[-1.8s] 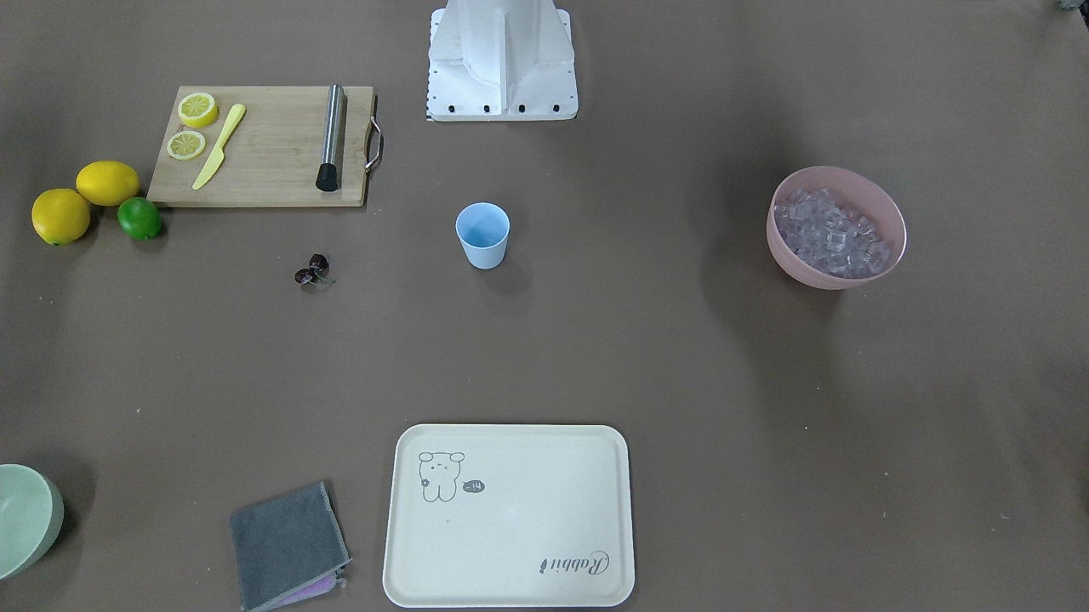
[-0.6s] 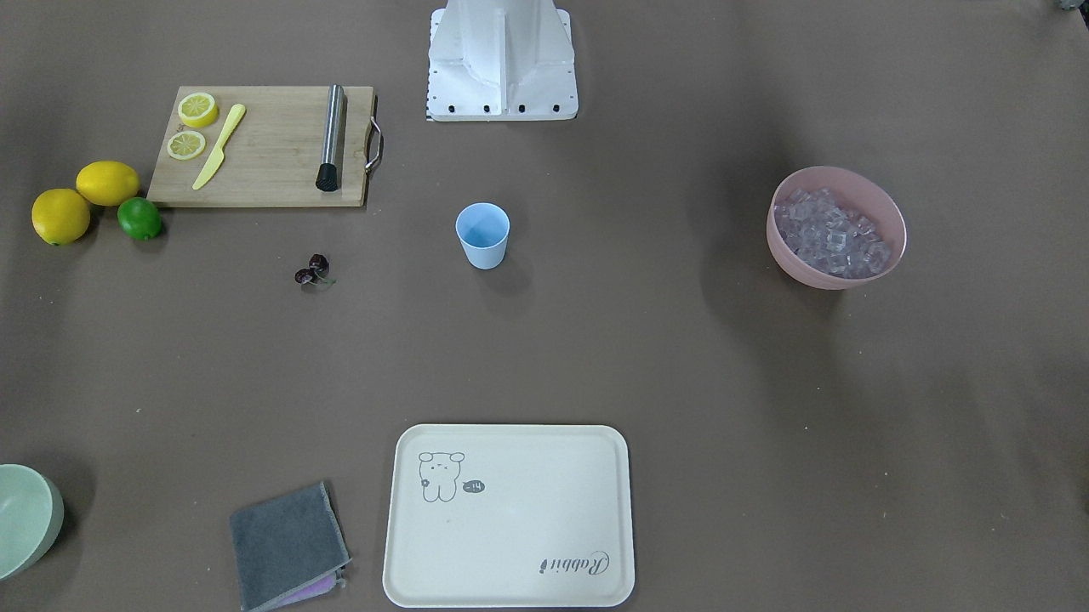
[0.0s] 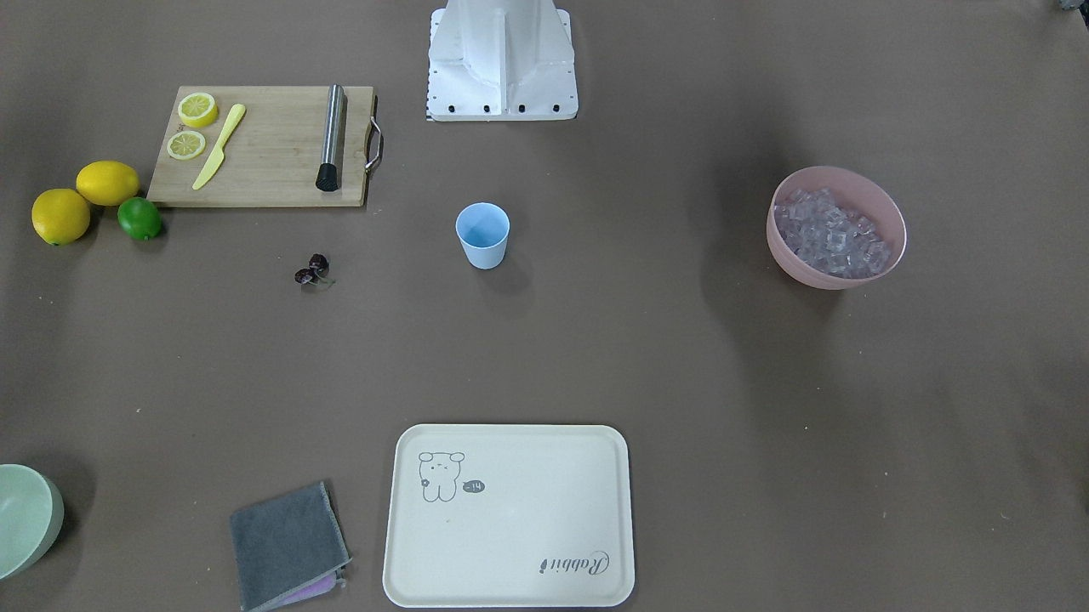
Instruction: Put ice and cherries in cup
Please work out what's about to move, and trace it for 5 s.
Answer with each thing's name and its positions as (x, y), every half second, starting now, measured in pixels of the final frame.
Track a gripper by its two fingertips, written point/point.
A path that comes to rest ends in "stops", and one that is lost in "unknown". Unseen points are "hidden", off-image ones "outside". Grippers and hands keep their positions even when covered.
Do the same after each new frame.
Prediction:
robot's left gripper: outside outside (1078, 223)/(1017, 214) (984, 227)/(924, 215) (929, 224)/(868, 207) (887, 228)/(834, 211) (871, 234)/(828, 219) (860, 242)/(816, 225) (864, 245)/(823, 230) stops

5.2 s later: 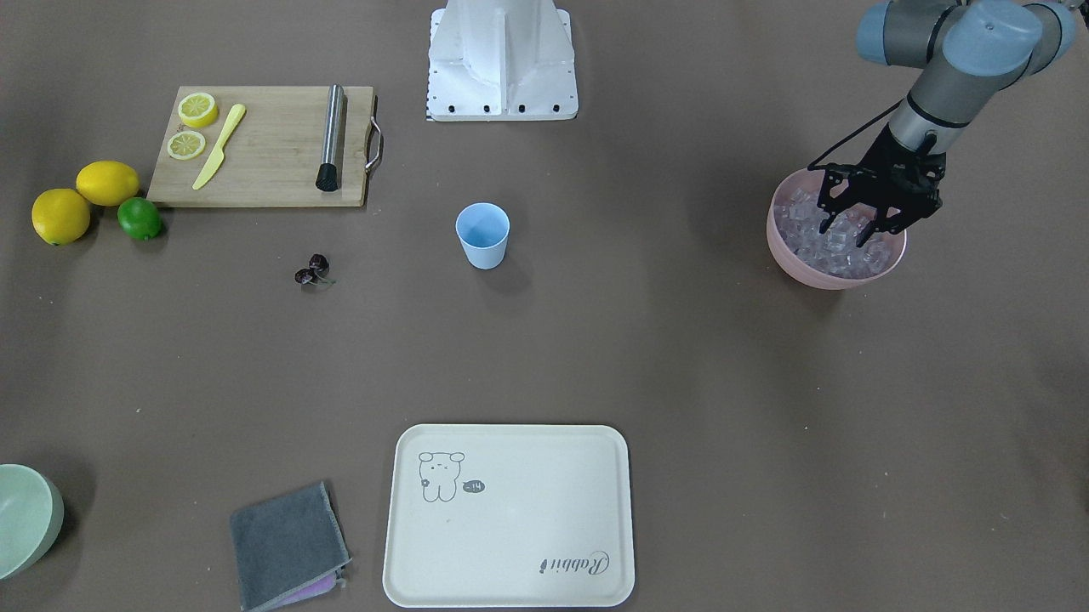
clear ice cube: (842, 241) (842, 241) (843, 241) (855, 230) (799, 232) (711, 241) (628, 246) (563, 233) (497, 221) (481, 220) (484, 225)
robot's left gripper: (857, 245)/(823, 232) (855, 247)/(827, 237) (847, 245)/(832, 239) (852, 233)/(837, 227) (860, 239)/(844, 232) (781, 255)/(766, 249) (623, 245)/(608, 240) (509, 228)/(493, 224) (485, 218)/(470, 214) (488, 217)/(473, 213) (508, 223)/(468, 214)

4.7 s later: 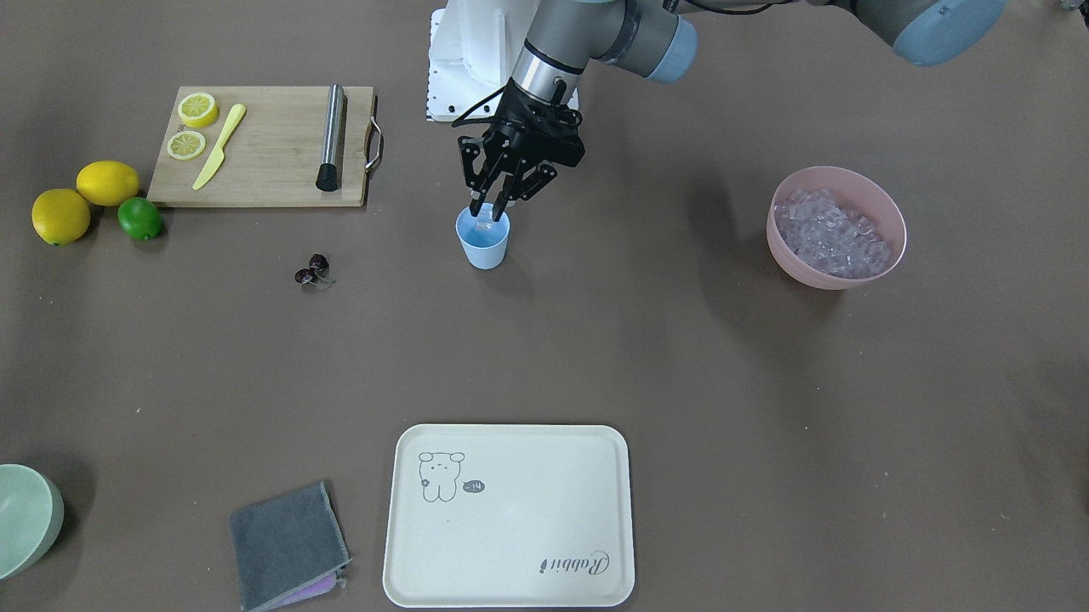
robot's left gripper: (492, 219)/(474, 215) (521, 217)/(464, 205) (602, 189)/(540, 181) (777, 195)/(711, 190) (854, 203)/(789, 200) (899, 230)/(837, 221) (889, 259)/(829, 249) (883, 263)/(831, 255) (876, 266)/(828, 258) (865, 270)/(815, 260) (851, 261)/(818, 253)

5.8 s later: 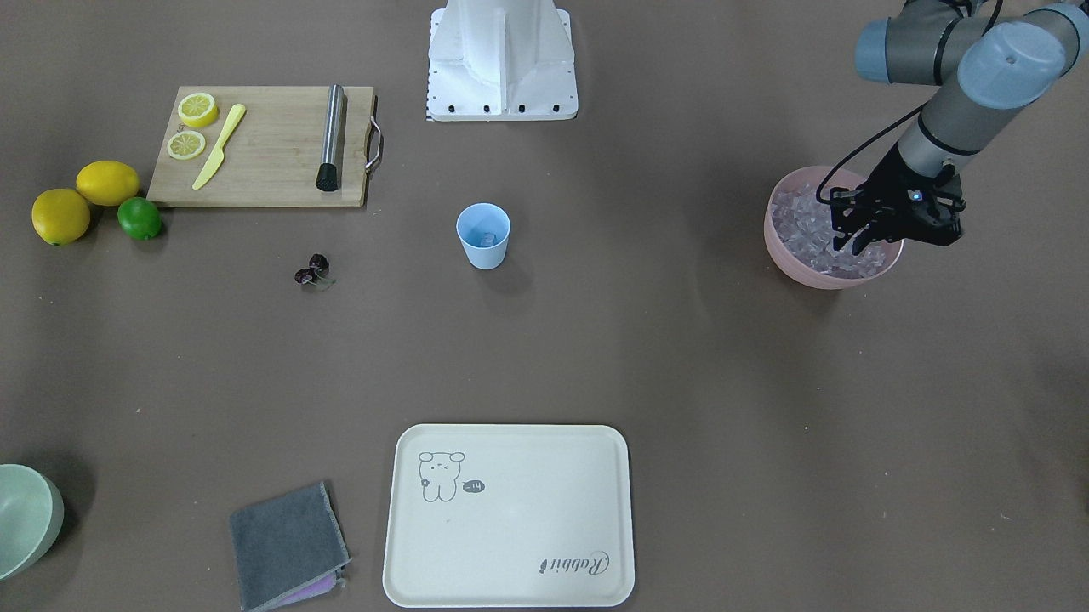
clear ice cube: (846, 253) (753, 241) (661, 229) (589, 224) (536, 227) (485, 230) (485, 234) (485, 239) stops
robot's left gripper: (852, 252)/(837, 248) (874, 249)/(858, 245) (741, 245)/(725, 240) (537, 203)/(521, 197) (495, 217)/(480, 212) (492, 230)/(477, 225) (489, 225)/(475, 221) (488, 220)/(472, 215) (501, 207)/(454, 190) (574, 197)/(512, 177) (719, 204)/(653, 187)

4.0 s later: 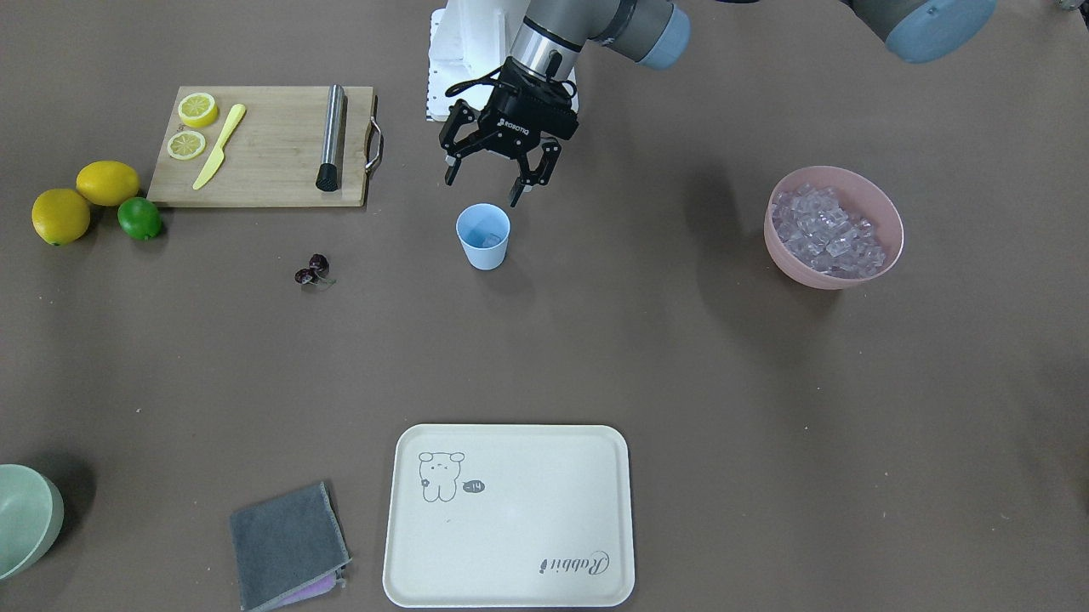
robot's left gripper: (501, 207)/(454, 190) (574, 198)/(513, 177) (721, 204)/(655, 187) (846, 217)/(778, 208) (891, 215)/(825, 210) (878, 216)/(815, 209) (859, 220)/(798, 203) (854, 234)/(797, 210) (838, 259)/(795, 239) (827, 256)/(787, 236) (826, 254)/(789, 236)

